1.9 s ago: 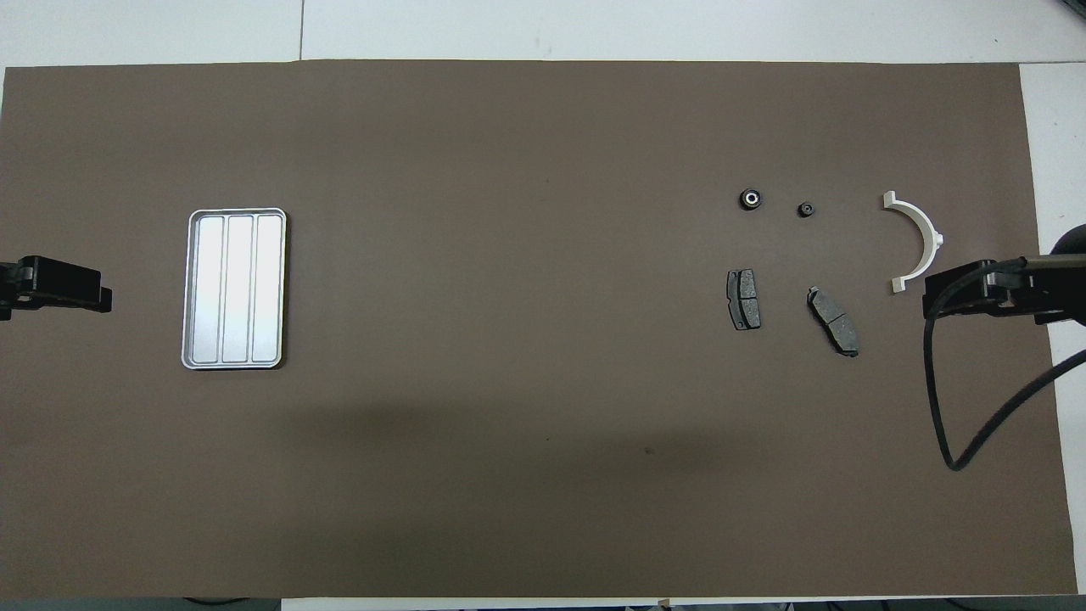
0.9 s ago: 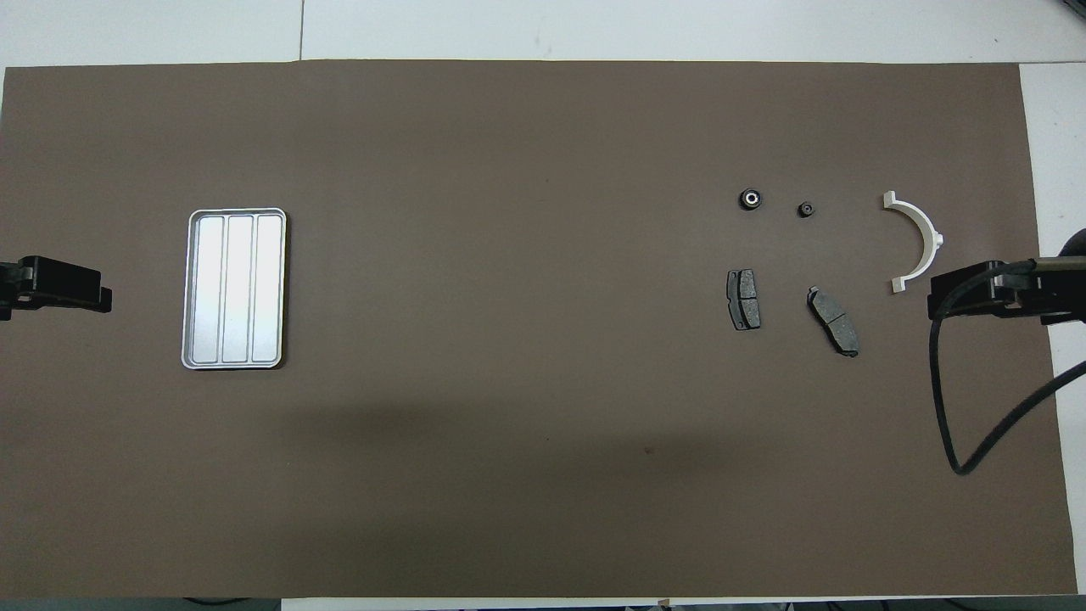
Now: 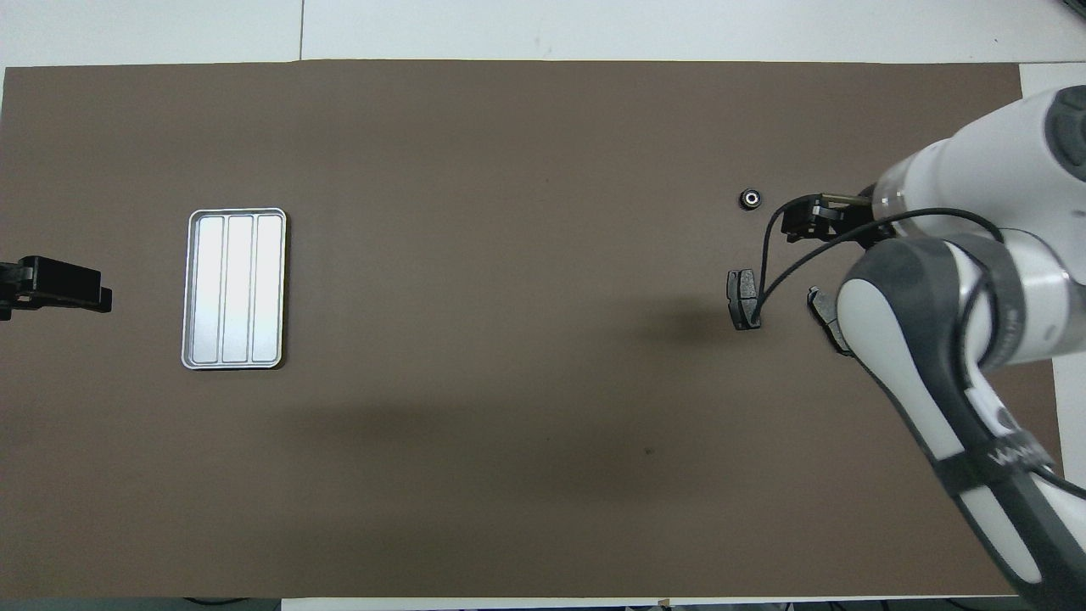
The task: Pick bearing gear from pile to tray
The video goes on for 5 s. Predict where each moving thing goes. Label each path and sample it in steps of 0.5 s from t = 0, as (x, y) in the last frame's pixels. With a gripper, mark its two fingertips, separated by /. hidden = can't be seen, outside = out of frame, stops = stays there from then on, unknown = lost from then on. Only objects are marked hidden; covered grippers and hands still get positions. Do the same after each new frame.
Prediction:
robot's left gripper: (98, 300)/(3, 309) (98, 300)/(3, 308) (102, 300)/(7, 308) (111, 300)/(16, 306) (110, 293)/(15, 298) (119, 297)/(25, 303) (125, 293)/(32, 300) (128, 278)/(37, 285) (141, 280)/(53, 289) (155, 278)/(70, 290) (197, 276)/(113, 292)
robot's right gripper: (873, 249)/(799, 236) (810, 225)/(753, 206) (788, 219)/(737, 194) (776, 215)/(741, 197) (763, 210)/(744, 200) (782, 207)/(759, 199) (670, 264)/(645, 251) (519, 330)/(499, 313) (503, 342)/(487, 327) (507, 333)/(491, 319) (572, 303)/(527, 260)

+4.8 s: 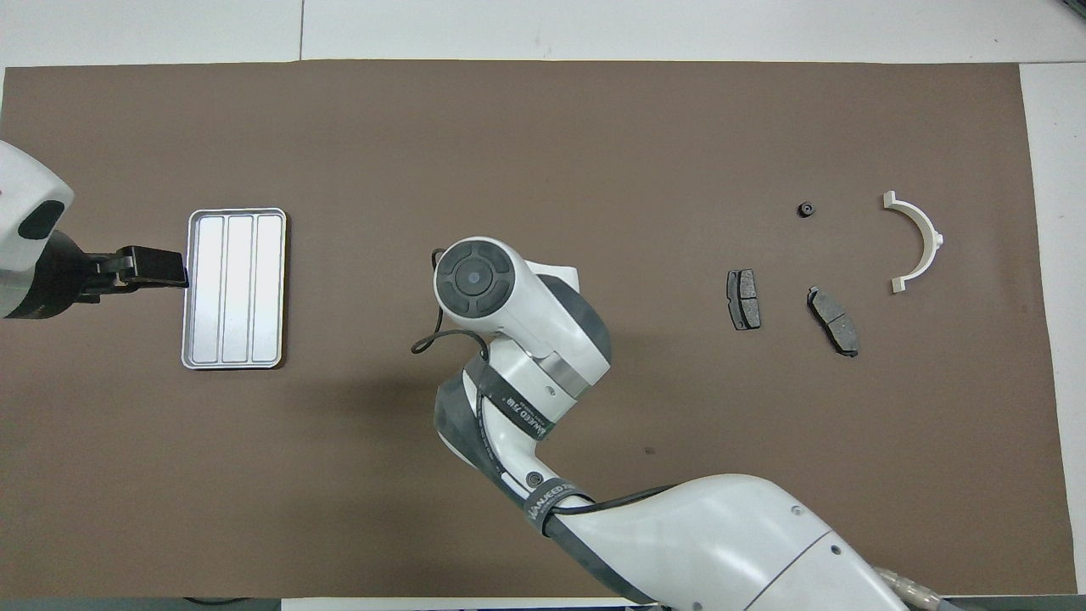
robot's left gripper: (175, 276)/(91, 291) (356, 279)/(278, 302) (491, 285)/(429, 304) (522, 312)/(463, 329) (521, 322)/(465, 338) (526, 323)/(471, 340) (529, 320)/(475, 336) (517, 318)/(477, 329) (493, 304)/(472, 311) (208, 254)/(179, 256) (178, 285)/(152, 283)
robot's right gripper: (532, 330)/(497, 296) (708, 245)/(649, 207) (851, 217)/(790, 193) (843, 217)/(788, 194) (835, 222)/(785, 202) (824, 224)/(787, 209) (810, 217)/(797, 212) (831, 217)/(816, 213) (851, 214)/(833, 211) (710, 256)/(694, 247) (529, 322)/(516, 310)

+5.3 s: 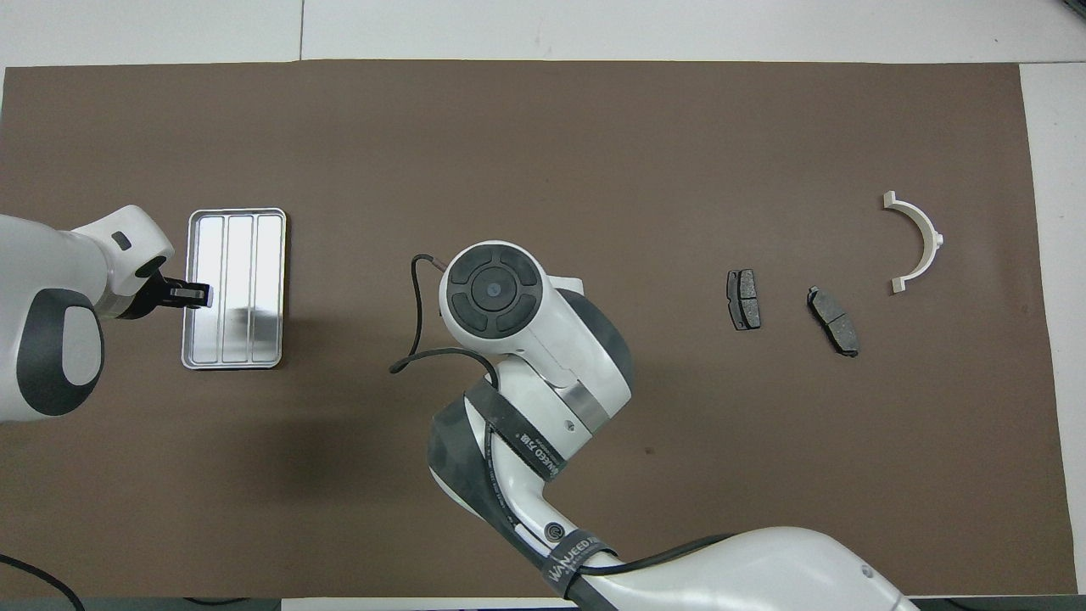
smaller black bearing gear: hidden hidden hidden (487, 316) (487, 316) hidden hidden hidden hidden hidden (297, 265)
robot's left gripper: (203, 296)/(179, 294) (232, 311)/(210, 310) (249, 311)/(212, 310) (257, 241)/(184, 248) (484, 283)/(417, 303) (509, 300)/(451, 318) (506, 295)/(450, 310) (503, 298)/(457, 310) (502, 304)/(457, 316) (487, 304)/(472, 308) (364, 264)/(348, 267)
robot's right gripper: (504, 330)/(492, 319) (487, 328)/(477, 317) (498, 331)/(475, 306) (570, 264)/(533, 208) (734, 203)/(668, 171) (880, 175)/(806, 175) (943, 187)/(860, 195) (1035, 252)/(933, 262) (1028, 270)/(930, 278) stops

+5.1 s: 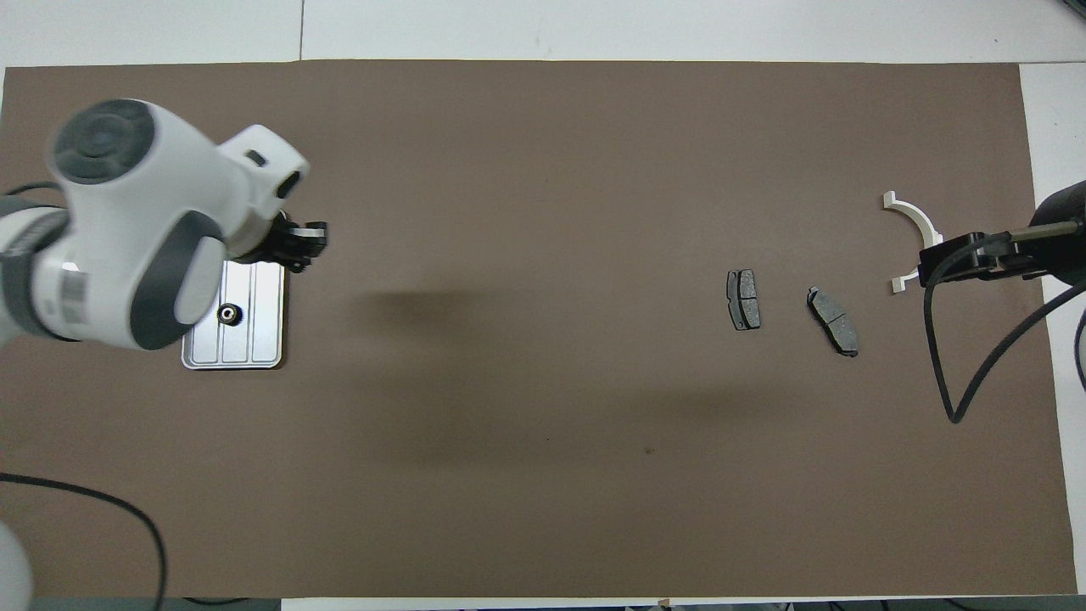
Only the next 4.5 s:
smaller black bearing gear: (297, 265) (203, 260) (236, 265) stops
robot's left gripper: (293, 253)/(276, 255) (219, 250)/(204, 250) (241, 254)/(226, 254) (244, 259)/(228, 259) (239, 240)/(178, 241) (96, 195)/(6, 215) (100, 285)/outside (138, 276)/(39, 283) (170, 281)/(73, 282) (159, 284)/(62, 284)

